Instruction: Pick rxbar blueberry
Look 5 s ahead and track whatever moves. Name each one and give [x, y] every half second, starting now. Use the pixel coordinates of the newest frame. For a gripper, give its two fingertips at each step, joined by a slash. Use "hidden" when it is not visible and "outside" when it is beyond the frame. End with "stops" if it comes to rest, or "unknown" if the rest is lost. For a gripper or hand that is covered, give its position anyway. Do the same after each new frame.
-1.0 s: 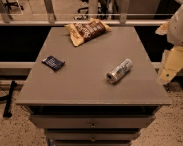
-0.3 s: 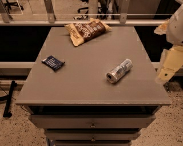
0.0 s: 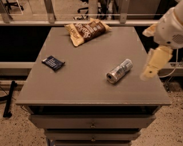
robot gripper: [143, 78]/[144, 33] [106, 71]/[113, 34] [74, 64]/[86, 32] [70, 65]/[83, 33] [51, 69]/[66, 38] [42, 71]/[59, 42] [41, 74]/[59, 46] [46, 77]/[64, 50] [49, 81]/[66, 52] [53, 76]/[64, 57] [56, 67]/[59, 62]

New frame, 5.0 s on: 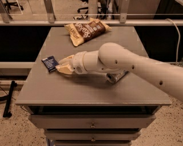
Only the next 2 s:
dark blue rxbar snack bar: [51, 64] [49, 63] [50, 61] [56, 57] [67, 50]
robot gripper: [56, 67]/[59, 62] [54, 64]/[55, 62] [55, 59]/[55, 57] [59, 50]/[59, 49] [65, 39]/[66, 38]

